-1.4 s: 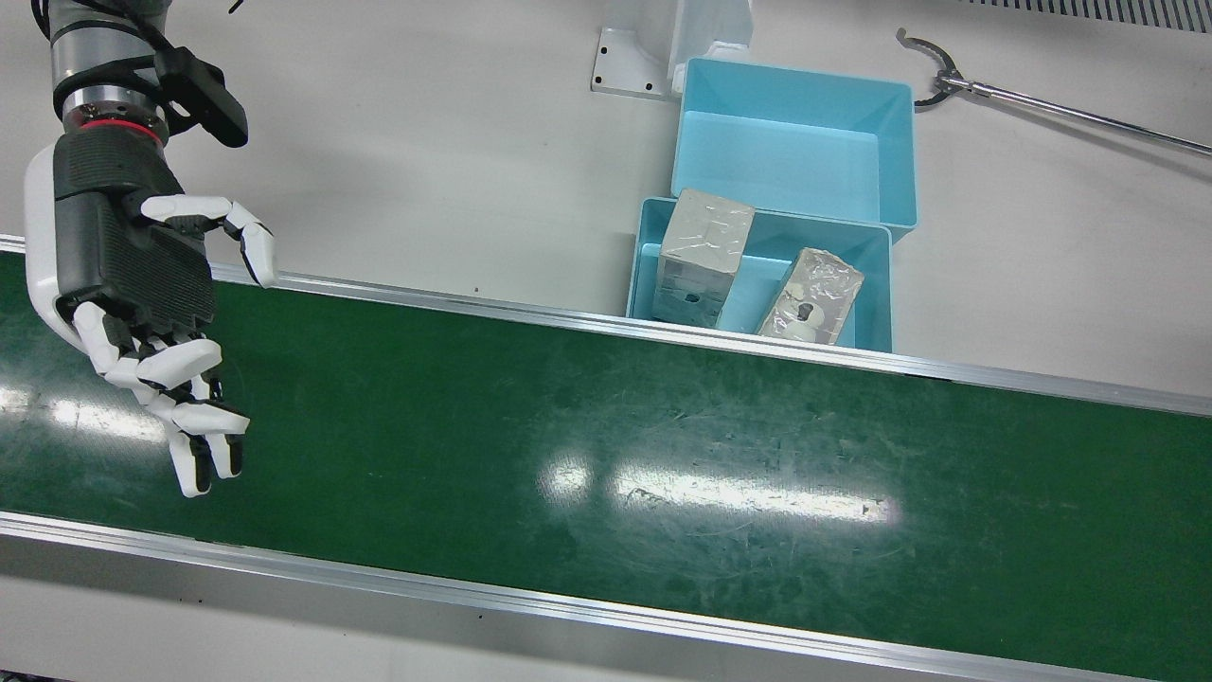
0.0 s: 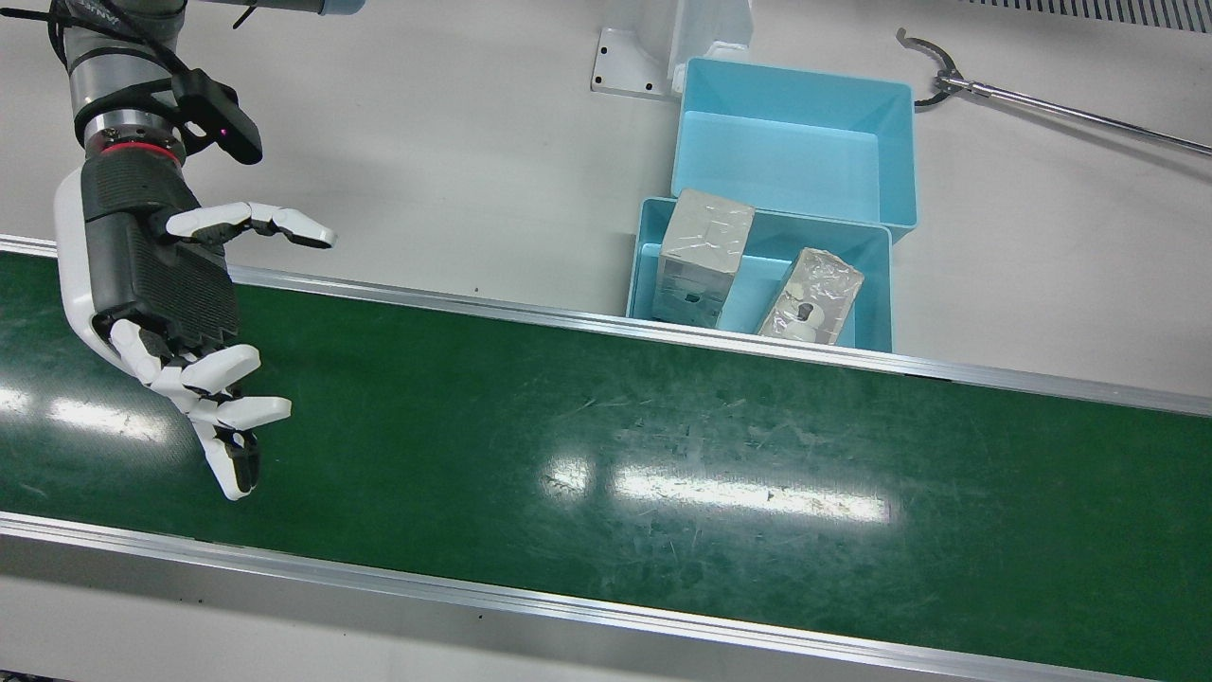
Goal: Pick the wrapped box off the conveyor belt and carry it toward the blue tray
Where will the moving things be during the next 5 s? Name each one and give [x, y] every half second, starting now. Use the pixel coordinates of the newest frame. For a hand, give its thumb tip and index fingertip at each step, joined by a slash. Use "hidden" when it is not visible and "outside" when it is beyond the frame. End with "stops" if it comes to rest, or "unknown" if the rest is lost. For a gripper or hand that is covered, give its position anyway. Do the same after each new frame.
five-fingered robot hand: [331, 241]/[258, 356] [327, 256]/[257, 389] [324, 272]/[256, 421] [334, 296]/[274, 437] [352, 319]/[297, 446] [363, 327]/[303, 463] [357, 332]/[297, 472] [334, 330]/[266, 468] [305, 325]/[227, 460] [279, 320]/[192, 452] [283, 315]/[198, 441]

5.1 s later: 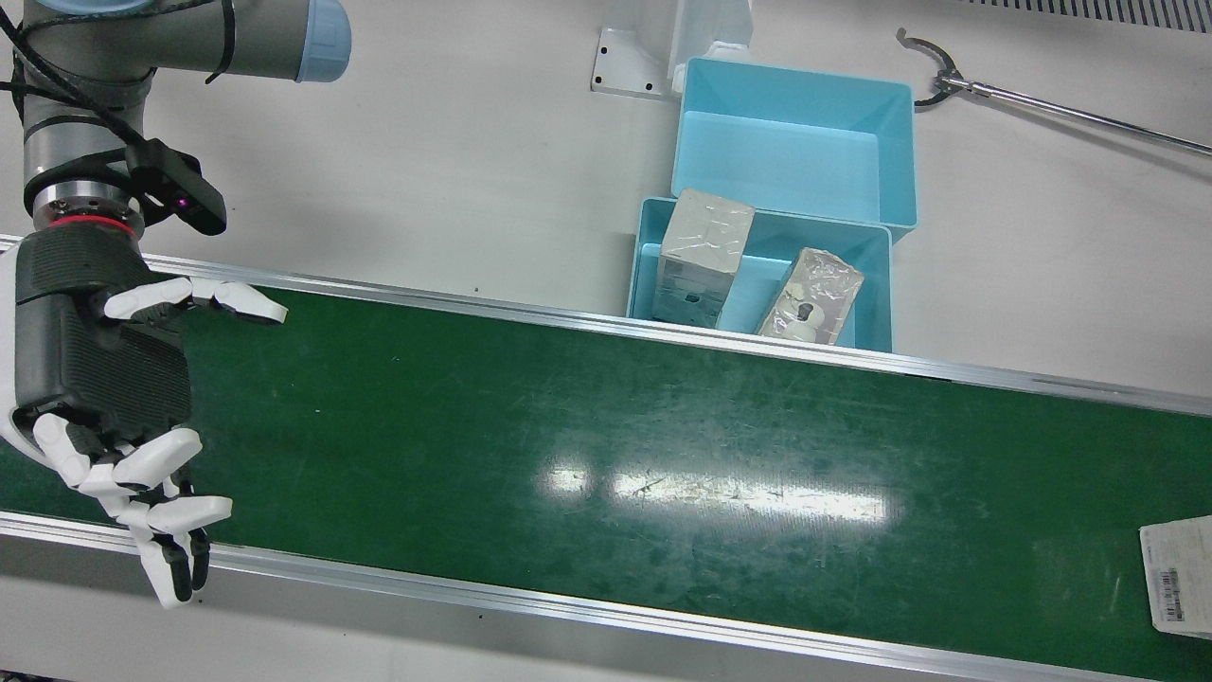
white plastic-wrapped box: [1210, 570] [1200, 566] [1189, 561] [1162, 556] [1123, 551] [1084, 546] [1043, 540] [1002, 534] [960, 528] [918, 522] [876, 517]
five-fingered robot hand: [284, 314]/[199, 439] [302, 319]/[224, 441] [320, 324]/[249, 443] [326, 321]/[255, 451] [322, 312]/[246, 464] [318, 304]/[237, 476] [320, 302]/[244, 473] [322, 302]/[252, 468] [325, 302]/[260, 464] [333, 305]/[271, 465] [341, 309]/[280, 466]

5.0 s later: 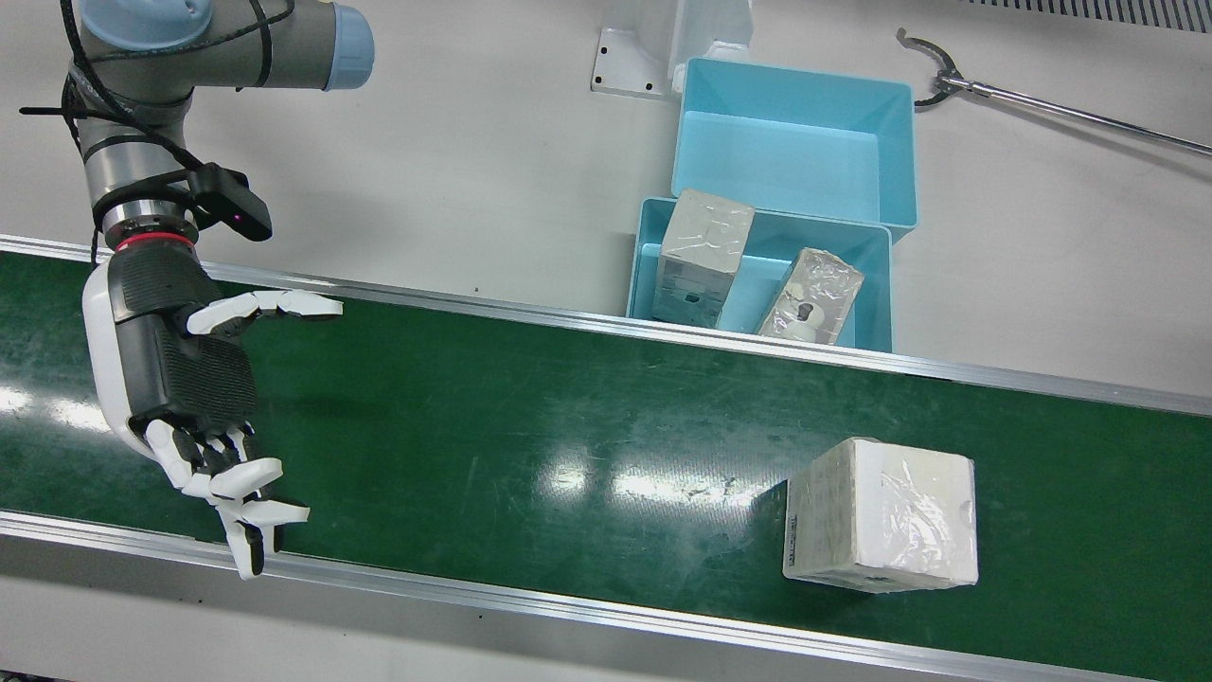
white plastic-wrapped box: [879, 517] [838, 511] [798, 505] [757, 499] [717, 493] [677, 487] [637, 481] [593, 475] [549, 469] [505, 464] [465, 458]
five-fingered robot hand: [341, 309]/[280, 466] [340, 311]/[278, 466] [338, 313]/[277, 466] [337, 314]/[275, 466] [340, 320]/[278, 469] [342, 325]/[281, 471] [346, 330]/[285, 474] [354, 338]/[295, 482] [363, 345]/[305, 489] [371, 353]/[314, 496] [370, 355]/[314, 497]

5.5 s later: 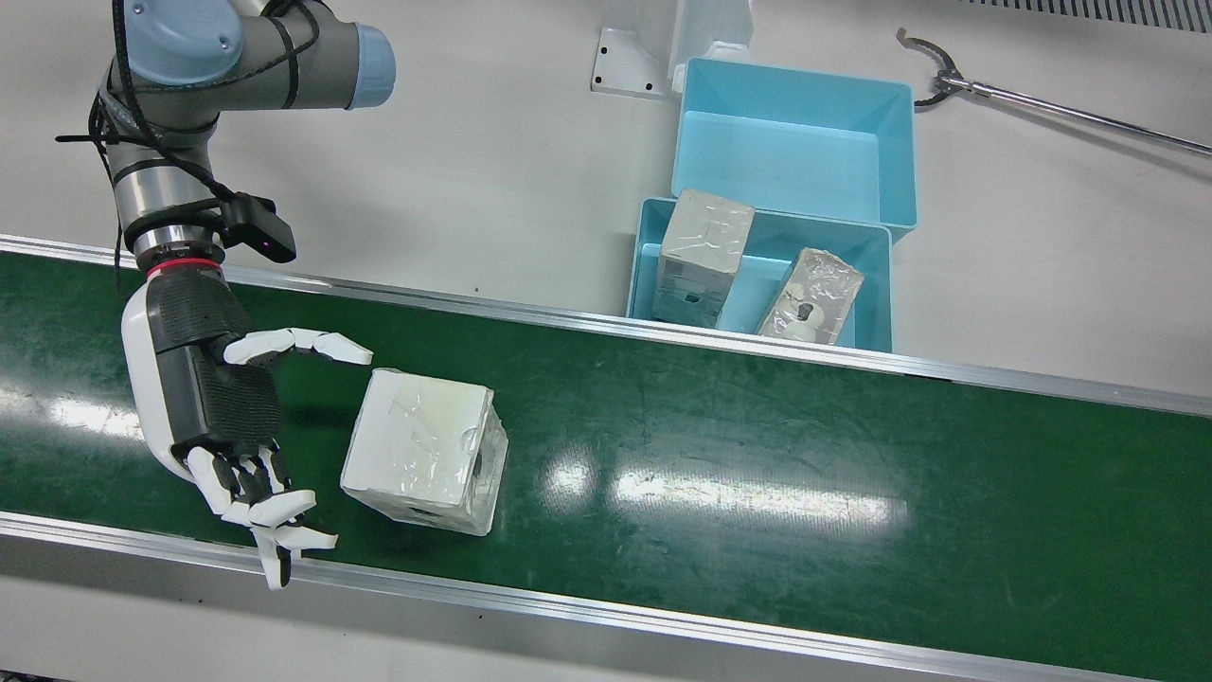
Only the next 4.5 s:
white plastic-wrapped box: [426, 453] [388, 447] [350, 442] [327, 421] [317, 389] [481, 307] [660, 239] [742, 239] [823, 239] [865, 239]
five-fingered robot hand: [369, 358]/[314, 498] [369, 359]/[314, 498] [369, 360]/[313, 498] [363, 342]/[292, 469] [351, 311]/[256, 419] [503, 224]/[430, 327] [672, 152]/[631, 256] [753, 155]/[730, 264] [834, 158]/[828, 272] [877, 159]/[879, 277]

